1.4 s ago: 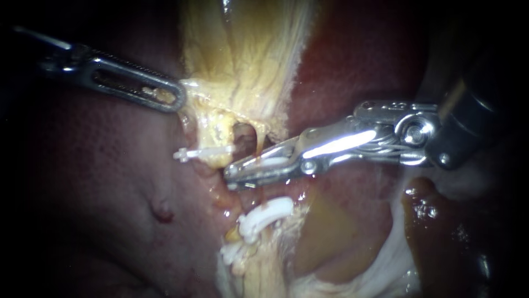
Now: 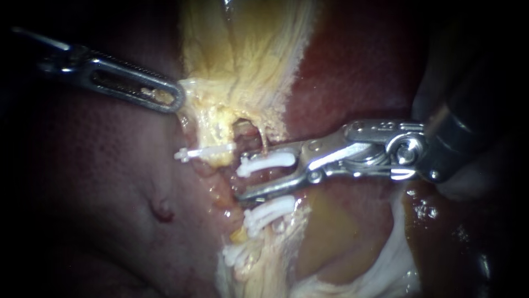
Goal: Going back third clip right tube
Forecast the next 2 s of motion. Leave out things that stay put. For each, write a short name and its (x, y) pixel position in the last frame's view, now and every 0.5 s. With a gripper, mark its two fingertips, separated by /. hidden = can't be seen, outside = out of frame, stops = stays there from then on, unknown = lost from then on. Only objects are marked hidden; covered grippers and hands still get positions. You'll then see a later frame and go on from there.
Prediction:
white surgical clip: (266, 163) (263, 162) (262, 162) (272, 162) (281, 163)
yellowish gallbladder with tubes: (241, 67) (242, 66) (243, 66) (249, 69) (255, 72)
left gripper: (184, 94)/(180, 103) (182, 94)/(178, 102) (184, 96)/(181, 104) (205, 107)/(202, 115) (226, 118)/(222, 126)
right gripper: (242, 156)/(238, 199) (270, 151)/(268, 200) (296, 147)/(296, 200) (312, 144)/(312, 197) (328, 140)/(328, 195)

